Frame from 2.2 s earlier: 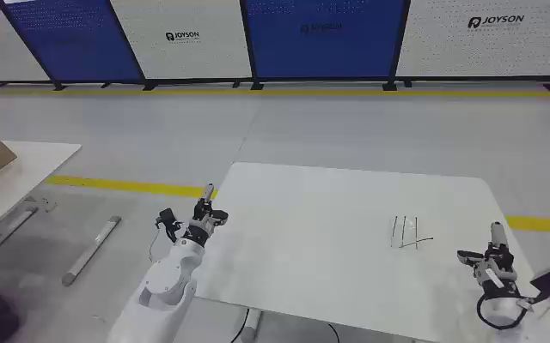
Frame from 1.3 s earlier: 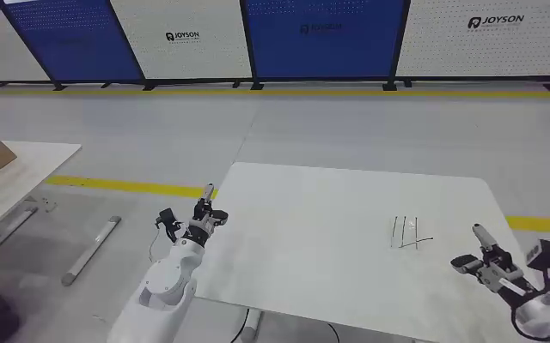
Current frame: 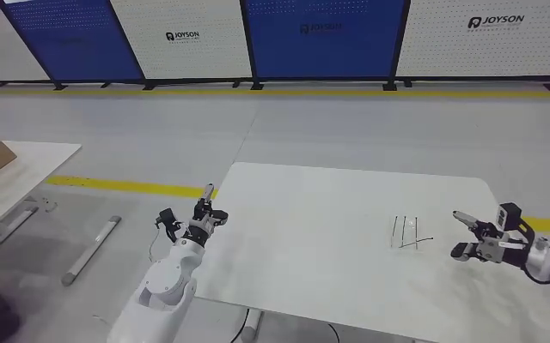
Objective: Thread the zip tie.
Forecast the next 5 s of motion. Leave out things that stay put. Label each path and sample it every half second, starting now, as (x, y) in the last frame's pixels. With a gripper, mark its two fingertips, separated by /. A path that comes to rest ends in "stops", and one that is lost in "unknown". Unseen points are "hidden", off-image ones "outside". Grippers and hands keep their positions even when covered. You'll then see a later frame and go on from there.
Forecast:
black zip tie: (416, 242) (416, 242) (416, 242) (416, 242) (416, 242) (416, 242) (416, 242) (420, 241) (426, 239) (412, 227) (384, 211)
robot's right gripper: (455, 212)/(452, 251) (447, 216)/(450, 253) (435, 211)/(444, 239) (428, 215)/(440, 239) (424, 219)/(437, 242) (425, 227)/(433, 242) (425, 232)/(429, 239) (428, 234)/(429, 234) (442, 229)/(442, 229) (441, 232)/(441, 232) (395, 204)/(395, 204)

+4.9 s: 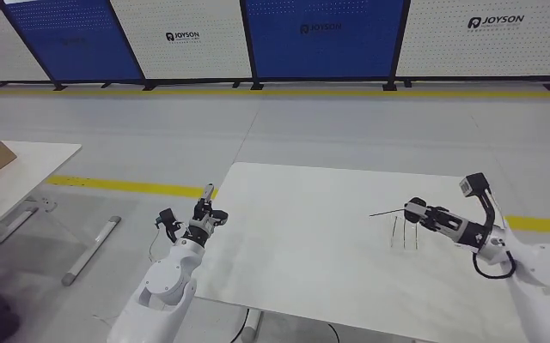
black zip tie: (388, 212) (367, 210) (354, 208) (352, 208) (342, 210) (326, 214) (320, 209) (317, 206) stops
robot's left gripper: (221, 212)/(210, 182) (221, 212)/(210, 182) (221, 212)/(210, 182) (248, 205)/(241, 176) (260, 207)/(258, 176) (283, 214)/(297, 187) (298, 222)/(308, 195) (301, 221)/(308, 194) (309, 219)/(313, 194) (315, 215)/(317, 190) (320, 204)/(321, 194)
robot's right gripper: (403, 205)/(403, 205) (395, 204)/(395, 204) (365, 203)/(365, 203) (365, 203)/(365, 203) (364, 203)/(364, 203) (338, 207)/(338, 207) (331, 202)/(331, 203) stops

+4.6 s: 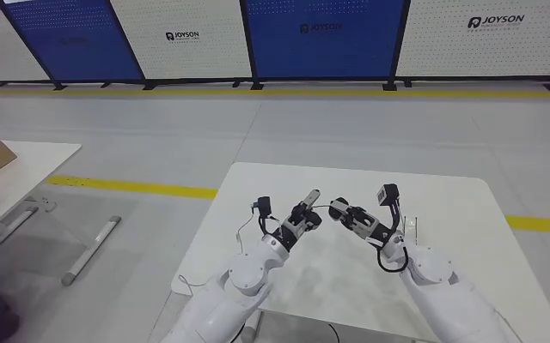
black zip tie: (315, 206) (315, 206) (315, 206) (315, 206) (315, 206) (315, 206) (312, 207) (304, 208) (294, 205) (284, 202) (285, 209)
robot's left gripper: (315, 214)/(317, 189) (321, 201)/(321, 196) (321, 198)/(321, 198) (319, 211)/(322, 193) (320, 201)/(320, 200) (321, 201)/(321, 201) (319, 201)/(319, 201) (309, 203)/(309, 203) (305, 201)/(305, 201) (289, 196)/(289, 195) (292, 202)/(291, 202)
robot's right gripper: (330, 202)/(330, 202) (330, 202)/(330, 202) (330, 202)/(330, 202) (330, 202)/(330, 202) (330, 202)/(330, 202) (329, 203)/(329, 203) (330, 201)/(329, 205) (360, 192)/(348, 214) stops

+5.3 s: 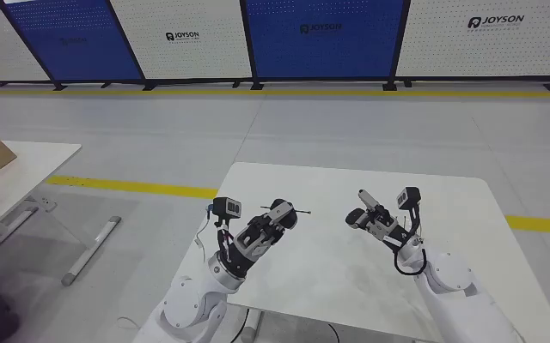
black zip tie: (285, 209) (287, 208) (299, 220) (306, 226) (307, 226) (302, 225) (300, 229) stops
robot's left gripper: (291, 202)/(291, 202) (293, 201)/(292, 201) (312, 211)/(312, 211) (313, 221)/(313, 221) (312, 220)/(312, 220) (309, 220)/(309, 220) (304, 228)/(304, 228) stops
robot's right gripper: (361, 191)/(348, 214) (361, 191)/(348, 214) (361, 191)/(348, 214) (361, 191)/(348, 214) (361, 191)/(348, 214) (361, 191)/(348, 214) (361, 191)/(348, 214) (349, 200)/(349, 219) (368, 205)/(390, 223) (392, 227)/(418, 228) (397, 230)/(432, 230)

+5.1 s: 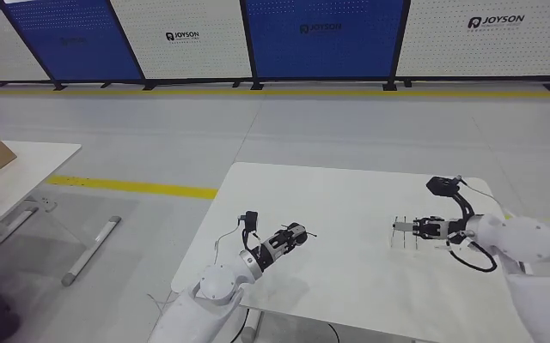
robot's right gripper: (394, 226)/(430, 228) (383, 209)/(412, 218) (379, 210)/(411, 217) (391, 221)/(439, 217) (385, 234)/(420, 223) (388, 235)/(419, 227) (383, 225)/(418, 224) (383, 219)/(419, 224) (390, 222)/(413, 227) (393, 226)/(414, 231) (396, 229)/(409, 233)

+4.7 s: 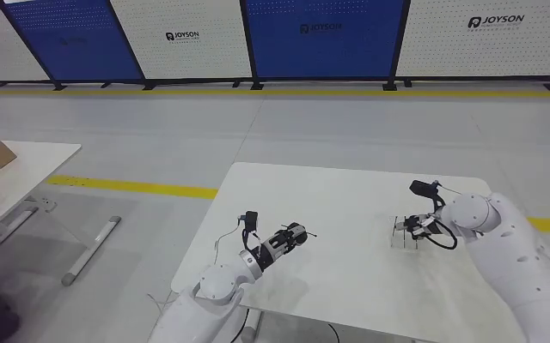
black zip tie: (404, 232) (404, 232) (404, 232) (404, 232) (402, 231) (403, 227) (411, 220) (412, 226) (400, 201) (395, 203) (384, 202)
robot's right gripper: (394, 227)/(412, 232) (398, 231)/(409, 234) (396, 232)/(408, 235) (400, 233)/(402, 234) (401, 232)/(401, 232) (401, 229)/(401, 229) (408, 221)/(408, 221) (409, 227)/(409, 227) (394, 200)/(394, 200) (390, 202)/(391, 202) (383, 194)/(384, 194)

